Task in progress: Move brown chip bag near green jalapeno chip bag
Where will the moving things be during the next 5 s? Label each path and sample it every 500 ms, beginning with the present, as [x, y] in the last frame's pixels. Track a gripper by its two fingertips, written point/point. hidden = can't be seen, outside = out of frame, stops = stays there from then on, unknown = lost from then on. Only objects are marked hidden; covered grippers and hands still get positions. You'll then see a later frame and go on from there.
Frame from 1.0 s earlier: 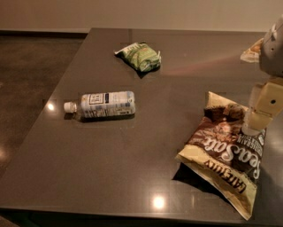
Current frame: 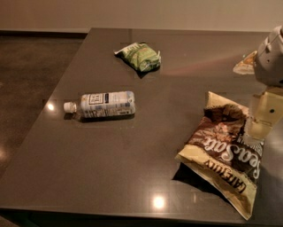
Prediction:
brown chip bag: [227, 150] [227, 150] [227, 150] [227, 150] [226, 150] [222, 144] [214, 139] [201, 125] [187, 105] [184, 85] [184, 69]
robot gripper: [234, 70]/[250, 143] [227, 84]/[252, 157] [219, 92]/[253, 165] [214, 101]/[256, 165] [213, 116]/[256, 162] [220, 124]/[243, 147] [226, 123]/[231, 127] [212, 111]/[216, 114] [198, 92]/[202, 95] [193, 73]/[197, 76] [191, 57]/[195, 60]

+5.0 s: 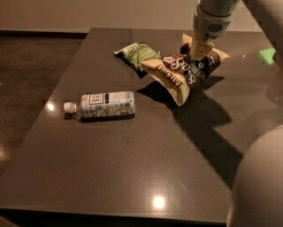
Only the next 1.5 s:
brown chip bag: [184, 69] [188, 65] [186, 68] [184, 73]
robot gripper: [191, 57]/[195, 60] [193, 53]/[197, 56] [191, 54]/[194, 59] [187, 56]/[190, 64]

